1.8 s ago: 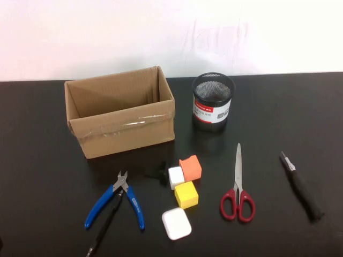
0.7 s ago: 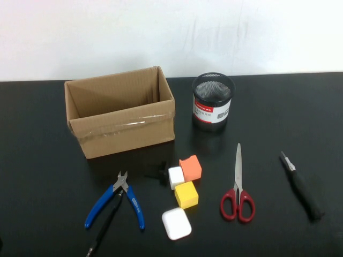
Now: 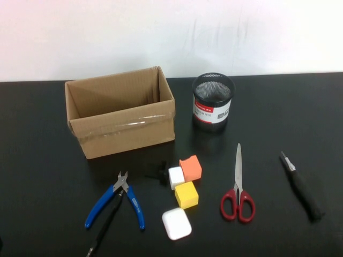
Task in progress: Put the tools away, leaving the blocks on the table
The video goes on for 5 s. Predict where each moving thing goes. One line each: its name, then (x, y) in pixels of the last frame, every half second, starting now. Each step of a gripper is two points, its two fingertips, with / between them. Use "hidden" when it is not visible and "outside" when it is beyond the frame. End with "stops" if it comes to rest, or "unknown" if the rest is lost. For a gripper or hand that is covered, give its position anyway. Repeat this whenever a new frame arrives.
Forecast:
thick black screwdriver: (302, 187) (302, 187) (302, 187) (302, 187) (302, 187) (302, 187) (302, 187) (302, 187) (302, 187) (292, 136) (254, 54)
robot's right gripper: outside outside outside outside outside outside (315, 159)/(325, 155) (298, 170)/(311, 166) (298, 175)/(305, 173) (288, 100)/(289, 100) (258, 4)/(258, 4)

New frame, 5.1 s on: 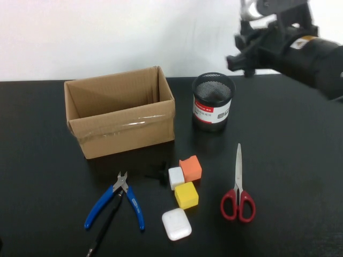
thick black screwdriver: (247, 37) (221, 77) (279, 40) (280, 44) hidden hidden hidden hidden (226, 46) (218, 64) (210, 82)
robot's right gripper: outside (226, 51)/(226, 51) (299, 6)/(300, 6) (287, 16)/(287, 16) (313, 1)/(313, 0) (327, 40)/(327, 40) outside outside (222, 11)/(222, 11) (212, 40)/(215, 39) (211, 38)/(222, 33)

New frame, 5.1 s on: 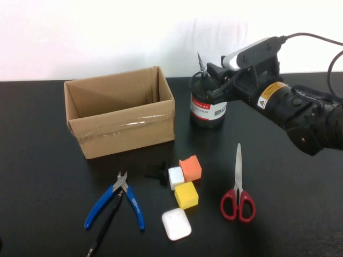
thick black screwdriver: (208, 86) (206, 101) (203, 98) stops
red-handled scissors: (238, 191) (238, 191) (238, 191) (238, 191) (237, 189) (246, 189) (245, 119) (223, 42) (209, 41) (195, 39) (171, 42)
robot's right gripper: (214, 35)/(226, 30) (220, 38)/(232, 34) (229, 108)/(242, 103) (231, 150)/(243, 152) (229, 160)/(240, 162) (251, 166)/(251, 166) (240, 48)/(240, 48) outside (215, 6)/(215, 6) outside outside

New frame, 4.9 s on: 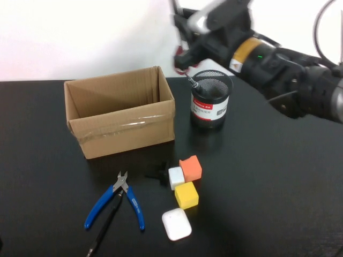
red-handled scissors: (183, 39) (121, 54) hidden hidden hidden hidden hidden hidden hidden hidden hidden
robot's right gripper: outside (111, 2)/(111, 2) (110, 24)/(118, 17) outside (261, 2)/(261, 2) (291, 104)/(291, 104) (307, 110)/(308, 110) (326, 88)/(326, 88) (313, 84)/(313, 84) outside outside

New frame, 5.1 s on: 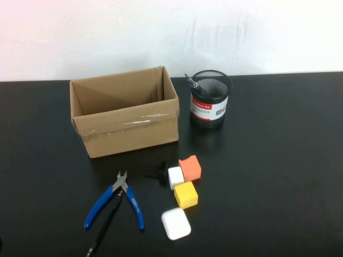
robot's left gripper: outside outside outside outside outside outside outside outside (56, 213)/(56, 214) (68, 196)/(86, 201) (89, 193)/(105, 200)

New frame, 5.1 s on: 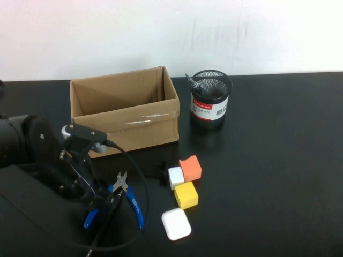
blue-handled cutting pliers: (117, 201) (115, 197) (139, 178) (123, 111) (106, 52) (122, 81) (128, 112) (128, 112) (128, 112) (128, 112) hidden
thin black metal-tipped tool: (106, 224) (106, 222) (106, 223) (106, 223) (106, 223) (106, 223) (106, 223) (106, 223) (107, 222) (110, 221) (170, 117)
robot's left gripper: (90, 196)/(105, 203) (98, 201)/(101, 203) (117, 186)/(120, 189) (120, 83)/(124, 85) (90, 61)/(94, 63) (100, 73)/(107, 77) (97, 75)/(110, 83) (92, 181)/(105, 185) (100, 204)/(117, 209) (120, 201)/(122, 201) (179, 90)/(181, 91)

